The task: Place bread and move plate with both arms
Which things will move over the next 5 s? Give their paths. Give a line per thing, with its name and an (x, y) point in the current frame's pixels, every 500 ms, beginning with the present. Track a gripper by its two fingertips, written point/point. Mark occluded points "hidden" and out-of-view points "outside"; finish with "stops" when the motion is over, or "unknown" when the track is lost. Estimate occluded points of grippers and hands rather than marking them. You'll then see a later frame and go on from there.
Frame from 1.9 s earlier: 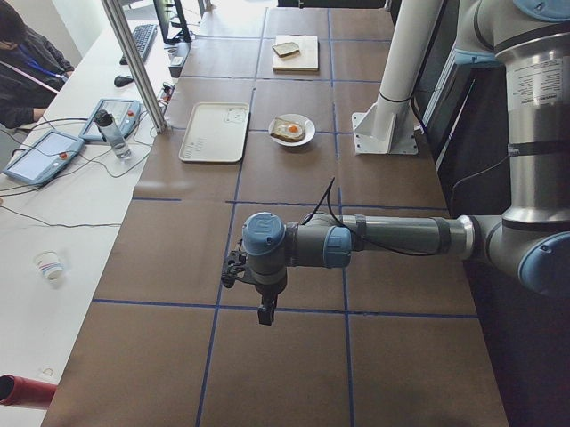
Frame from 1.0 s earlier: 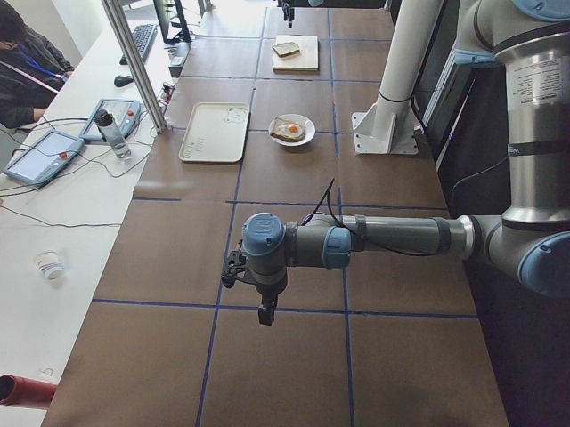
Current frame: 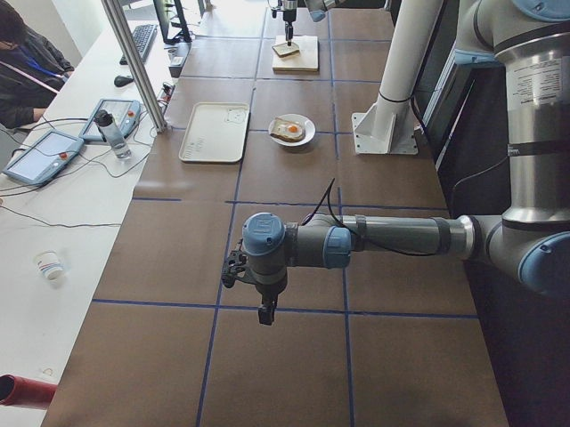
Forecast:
plain bread slice: (286, 49) (286, 49) (286, 49) (286, 49) (286, 49) (286, 49) (286, 49) (286, 50) (286, 52) (281, 53) (278, 60)
robot's right gripper: (288, 47)/(287, 43) (288, 48)/(287, 45) (288, 48)/(287, 45) (288, 48)/(288, 47) (288, 48)/(287, 47) (288, 48)/(288, 47) (288, 48)/(288, 47) (288, 48)/(288, 48) (289, 47)/(289, 47) (286, 43)/(286, 43) (277, 48)/(277, 48)

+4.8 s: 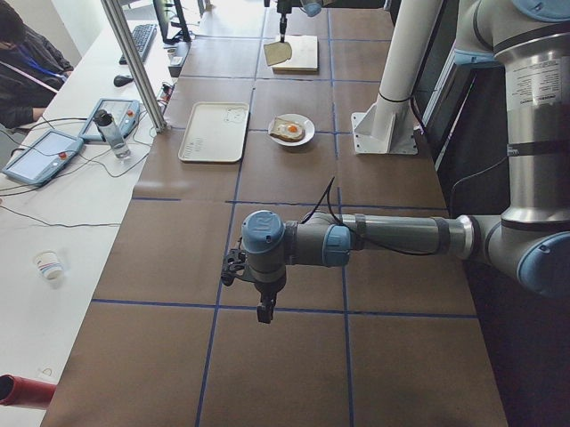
plain bread slice: (278, 53) (279, 75) (280, 97) (282, 115) (285, 118) (288, 122) stops
robot's left gripper: (270, 318)/(278, 287) (270, 318)/(278, 287) (270, 318)/(278, 286) (270, 318)/(278, 286) (270, 318)/(278, 286) (270, 318)/(278, 287) (270, 318)/(278, 286) (269, 317)/(277, 286) (268, 316)/(276, 285) (263, 311)/(273, 281) (252, 297)/(263, 268)
robot's right gripper: (281, 44)/(281, 44) (273, 59)/(273, 59) (280, 88)/(280, 88) (289, 105)/(289, 105) (297, 113)/(297, 113) (300, 116)/(300, 116) (298, 115)/(298, 115) (287, 107)/(290, 105) (271, 81)/(275, 74) (269, 44)/(268, 36) (282, 18)/(276, 10)

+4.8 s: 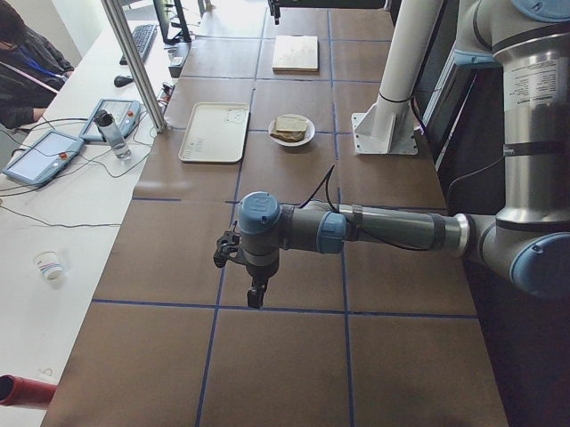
robot's left gripper: (259, 304)/(269, 274) (232, 281)/(249, 254) (233, 240)/(245, 215) (257, 203)/(264, 178) (271, 177)/(274, 152) (284, 153)/(284, 130) (299, 143)/(297, 122) (299, 148)/(297, 127) (299, 148)/(297, 130) stops
robot's right gripper: (276, 25)/(272, 17) (294, 9)/(288, 2) (304, 9)/(299, 3) stops

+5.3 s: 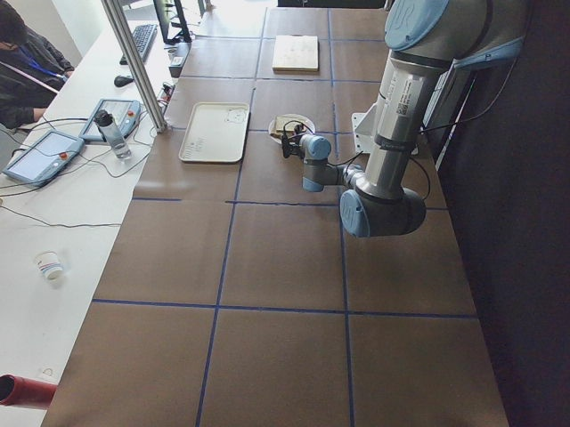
plain bread slice: (290, 125) (289, 118) (287, 110) (275, 100) (245, 105) (228, 110) (220, 114) (212, 119) stops
white plate with egg toast: (291, 130) (290, 123) (289, 116) (278, 105) (248, 109) (230, 114) (222, 119) (214, 124) stops
robot's left gripper: (296, 145)/(295, 134) (295, 140)/(295, 139) (296, 133)/(296, 132) (284, 120)/(284, 119) (258, 121)/(258, 121) (230, 127)/(230, 126) (222, 129)/(222, 128) (222, 134)/(222, 133) (221, 140)/(216, 128) (219, 151)/(211, 132) (223, 168)/(220, 147)

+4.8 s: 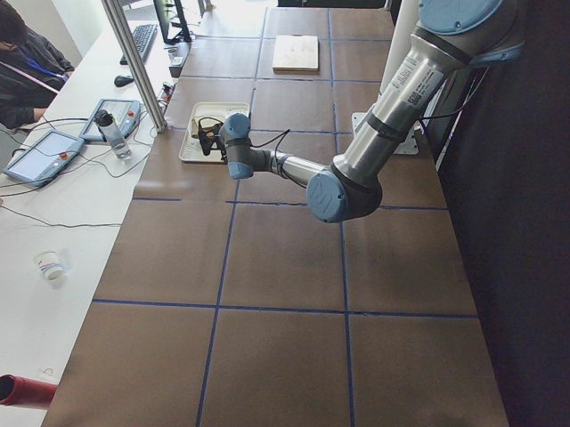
robot's left gripper: (223, 160)/(217, 139) (218, 197)/(222, 176) (200, 252)/(214, 230) (201, 290)/(217, 264) (221, 302)/(232, 271) (260, 315)/(267, 283) (268, 320)/(274, 288) stops

